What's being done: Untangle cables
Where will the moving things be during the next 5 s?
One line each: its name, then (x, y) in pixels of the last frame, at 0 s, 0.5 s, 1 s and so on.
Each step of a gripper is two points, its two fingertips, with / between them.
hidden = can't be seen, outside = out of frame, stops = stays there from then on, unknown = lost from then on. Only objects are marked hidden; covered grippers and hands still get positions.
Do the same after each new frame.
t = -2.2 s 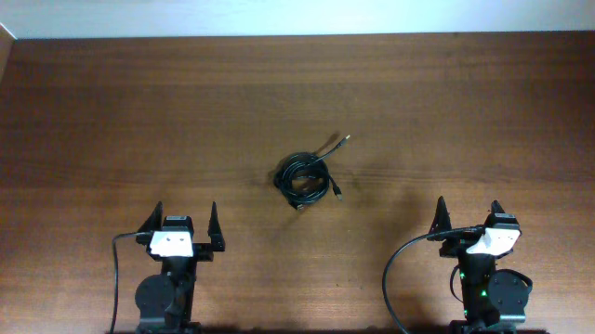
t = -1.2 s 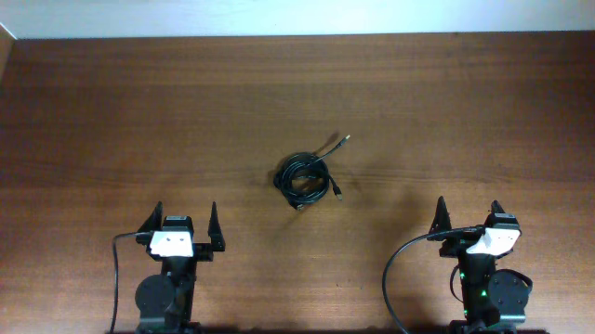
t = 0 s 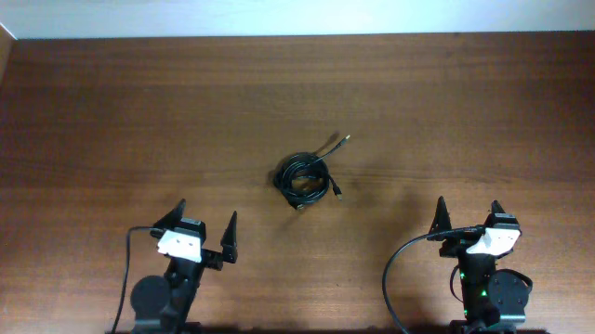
black cable with large plug: (304, 178) (304, 178) (301, 186) (291, 201) (279, 217) (299, 222) (309, 240) (339, 270) (366, 293) (357, 263) (329, 208)
thin black cable: (303, 180) (303, 180) (300, 189) (290, 204) (278, 220) (298, 225) (307, 242) (337, 272) (365, 295) (356, 266) (327, 215)
black cable with silver plug: (307, 174) (307, 174) (305, 183) (295, 199) (283, 214) (304, 225) (312, 243) (343, 272) (370, 294) (359, 262) (330, 206)
robot's left gripper: (183, 199)/(232, 210) (249, 171)/(277, 193) (268, 195)/(296, 183) (243, 208)/(287, 202) (249, 234)/(255, 229) (272, 211)/(272, 211) (297, 227)/(298, 227) (228, 219)/(234, 215) (288, 236)/(325, 245) (379, 274)/(379, 274) (311, 187)/(311, 187)
robot's right gripper: (442, 197)/(492, 201) (442, 197)/(492, 201) (442, 197)/(492, 201) (442, 197)/(492, 201) (442, 197)/(492, 201) (375, 260)/(381, 242) (330, 246)/(337, 237) (351, 245)/(352, 245) (412, 236)/(455, 234) (419, 239)/(463, 239) (394, 238)/(432, 239)

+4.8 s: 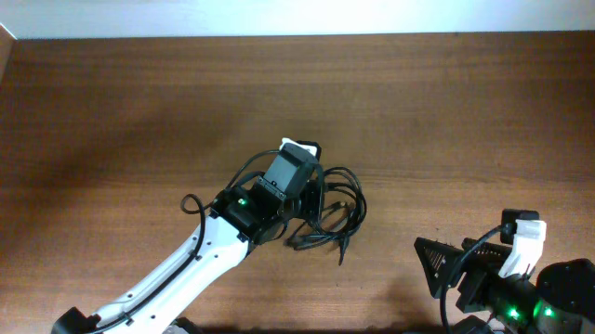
black cable with large plug: (331, 210) (326, 206) (287, 215) (266, 204) (265, 205) (264, 206) (283, 200) (278, 190) (247, 192) (239, 193) (281, 199)
thin black cable: (329, 215) (324, 215) (284, 226) (258, 207) (258, 209) (258, 211) (280, 207) (275, 196) (244, 197) (238, 199) (278, 204)
black cable with silver plug: (332, 208) (327, 202) (280, 205) (253, 194) (254, 196) (255, 198) (276, 195) (274, 186) (245, 189) (234, 190) (258, 197)
robot's left gripper: (315, 187)/(315, 187) (302, 186)/(302, 186) (201, 180)/(201, 180) (209, 182)/(216, 180) (250, 209)/(268, 202) (279, 203)/(318, 198) (304, 203)/(310, 201) (290, 156)/(290, 156) (201, 159)/(201, 159) (196, 160)/(196, 160) (164, 220)/(164, 220)
robot's right gripper: (418, 241)/(461, 241) (345, 207)/(358, 209) (405, 235)/(405, 235) (434, 243)/(446, 248) (418, 244)/(450, 258) (417, 243)/(451, 258) (416, 243)/(451, 259) (382, 233)/(411, 243) (262, 241)/(286, 233) (221, 230)/(241, 216) (431, 153)/(431, 153)

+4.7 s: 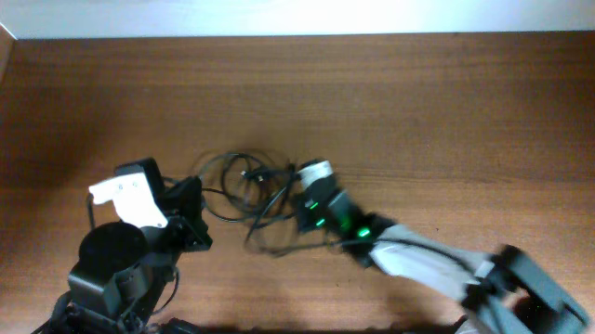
black cable with large plug: (253, 190) (305, 206) (357, 222) (357, 216) (348, 207) (344, 194) (395, 143) (456, 132) (456, 165) (463, 159) (470, 153)
thin black cable: (251, 197) (302, 211) (354, 225) (355, 221) (348, 214) (344, 207) (366, 197) (366, 199) (368, 204) (372, 210) (375, 215)
black cable with silver plug: (240, 189) (273, 204) (307, 219) (313, 216) (315, 211) (317, 205) (334, 194) (346, 181) (352, 182) (360, 189) (368, 195)
robot's left gripper: (198, 176)/(198, 176) (125, 248)/(125, 248) (217, 171)/(260, 147) (323, 228)/(347, 223) (347, 247)/(347, 247) (314, 186)/(314, 186) (314, 176)/(362, 186) (331, 210)/(331, 210) (276, 203)/(317, 209) stops
robot's right gripper: (293, 193)/(293, 193) (465, 170)/(465, 170) (361, 172)/(363, 171) (455, 156)/(516, 166) (460, 178)/(522, 188) (361, 200)/(398, 192) (401, 128)/(401, 128) outside (530, 89)/(583, 105) (408, 181)/(433, 204) (439, 185)/(439, 185)

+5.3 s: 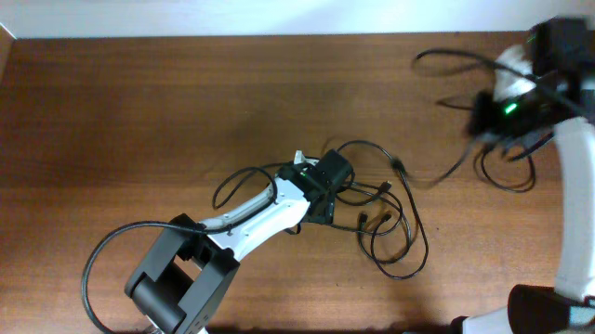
black cable with large plug: (474, 148) (570, 140) (556, 145) stops
thin black cable: (377, 219) (377, 219) (377, 219) (377, 219) (376, 213) (366, 174) (376, 163) (383, 165) (417, 169) (577, 180) (584, 233)
black cable with silver plug: (374, 199) (374, 199) (374, 199) (374, 199) (372, 195) (362, 162) (358, 139) (360, 143) (357, 157) (348, 186) (348, 187)
robot's left gripper: (275, 204)/(317, 209) (275, 204)/(317, 209) (275, 204)/(317, 209) (293, 218)/(336, 222) (358, 203)/(397, 181) (365, 146)/(365, 146) (364, 128)/(364, 128) (367, 130)/(367, 130) (284, 138)/(336, 128) (281, 151)/(333, 141) (282, 151)/(333, 141)
robot's right gripper: (475, 125)/(475, 126) outside outside (470, 263)/(525, 285) (474, 257)/(526, 287) (460, 256)/(509, 284) (395, 224)/(429, 183) (378, 178)/(380, 166) (423, 161)/(423, 161) outside outside

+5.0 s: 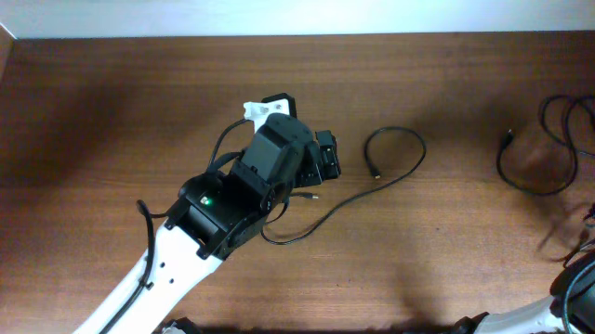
thin black cable: (584, 237) (562, 218) (565, 224) (571, 232) stops
black cable with silver plug: (348, 187) (348, 187) (348, 187) (350, 192) (357, 204) (456, 89) (432, 67) (442, 71) (453, 82) (438, 100) (407, 100)
robot's left gripper: (282, 151)/(333, 141) (282, 151)/(333, 141) (282, 151)/(333, 141) (282, 151)/(334, 141) (237, 185)/(290, 174) (231, 190)/(285, 179) stops
robot's right gripper: outside outside outside (388, 152)/(425, 168) (360, 184)/(360, 184) outside (441, 19)/(441, 19) (389, 138)/(389, 138) (433, 84)/(433, 83) (421, 121)/(451, 122) (469, 176)/(469, 176)

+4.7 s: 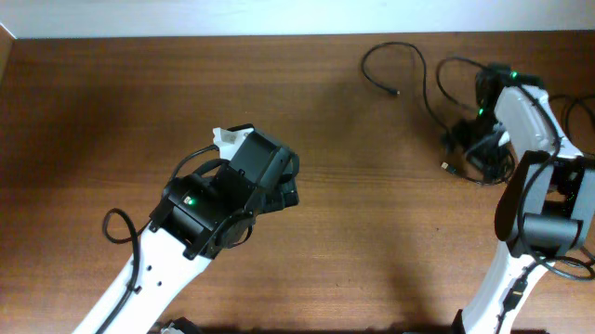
black cable with silver plug: (432, 107) (390, 95) (374, 91) stops
robot's left gripper: (230, 190)/(284, 179) (230, 190)/(284, 179) (230, 190)/(284, 179) (230, 190)/(284, 179) (230, 190)/(284, 179) (230, 190)/(284, 179) (230, 190)/(284, 179) (230, 190)/(284, 179) (156, 204)/(211, 183) (166, 198)/(213, 195) (181, 200)/(231, 207)
robot's right gripper: (449, 149)/(482, 176) (440, 115)/(441, 116) (498, 94)/(554, 120) (501, 258)/(569, 270) outside (548, 278)/outside (483, 183)/(532, 198) (446, 196)/(495, 202) stops

